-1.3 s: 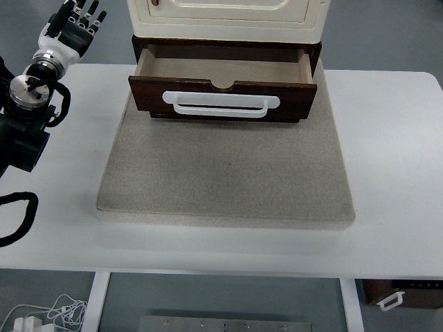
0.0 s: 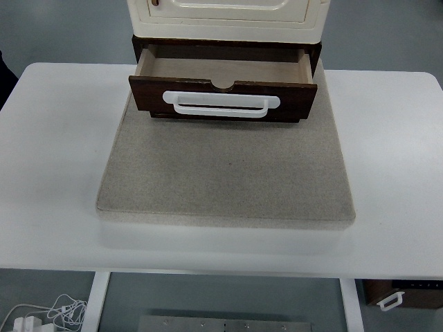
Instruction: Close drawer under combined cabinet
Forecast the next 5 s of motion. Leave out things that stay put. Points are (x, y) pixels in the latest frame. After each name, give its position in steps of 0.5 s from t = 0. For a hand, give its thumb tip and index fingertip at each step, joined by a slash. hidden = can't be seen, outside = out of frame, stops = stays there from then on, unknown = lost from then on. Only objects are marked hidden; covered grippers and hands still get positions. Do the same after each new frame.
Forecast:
dark wooden drawer with white handle: (223, 84) (223, 84) (223, 84) (223, 84) (223, 84) (223, 84) (223, 84) (223, 83) (223, 80) (224, 74) (225, 69)
black and white robot hand: outside outside outside outside (266, 139)/(314, 68) (232, 205)/(274, 156) (223, 200)/(258, 158) (218, 181)/(248, 143) (215, 163)/(239, 129) (211, 153)/(234, 121) (209, 142)/(226, 106)

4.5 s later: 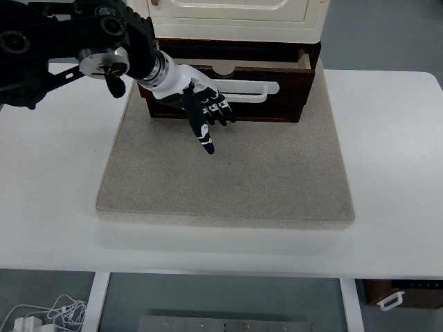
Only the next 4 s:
dark wooden drawer with white handle: (224, 74) (225, 69) (225, 66) stops
black and white robot hand: (211, 153)/(234, 121) (209, 142)/(226, 106) (208, 132)/(223, 100) (207, 127)/(222, 96) outside outside outside outside outside

